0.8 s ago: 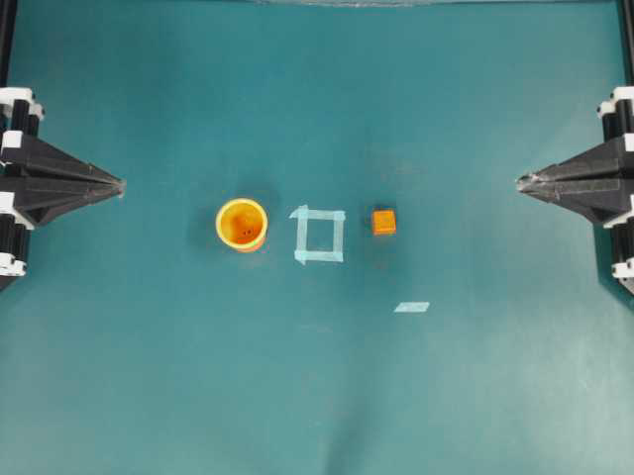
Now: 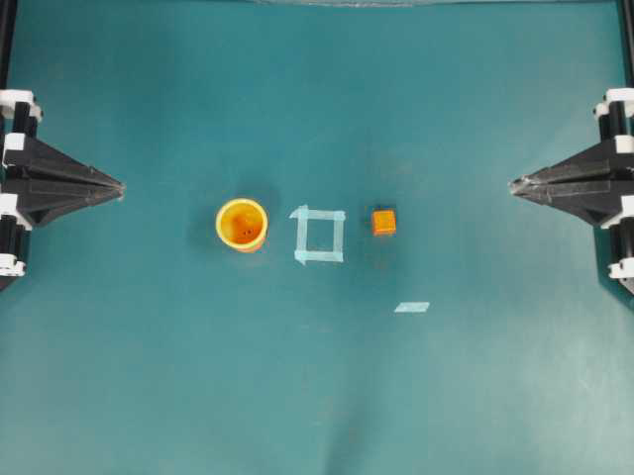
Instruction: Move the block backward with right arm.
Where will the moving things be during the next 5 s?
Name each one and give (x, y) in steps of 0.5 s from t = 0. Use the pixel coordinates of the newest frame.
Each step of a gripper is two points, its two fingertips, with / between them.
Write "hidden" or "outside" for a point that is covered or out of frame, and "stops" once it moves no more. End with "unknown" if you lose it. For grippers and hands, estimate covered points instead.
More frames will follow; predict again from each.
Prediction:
orange block: (383, 222) (383, 222) (383, 222) (383, 222) (384, 218) (384, 213) (388, 207) (394, 178) (390, 107) (389, 32) (394, 2)
robot's right gripper: (524, 200)/(521, 173) (471, 189)/(475, 115) (391, 220)/(396, 156) (383, 247)/(384, 187) (379, 252)/(381, 195) (378, 244)/(380, 202) (380, 227)/(382, 180) (383, 216)/(390, 169) (373, 121)/(390, 80) (371, 28)/outside outside

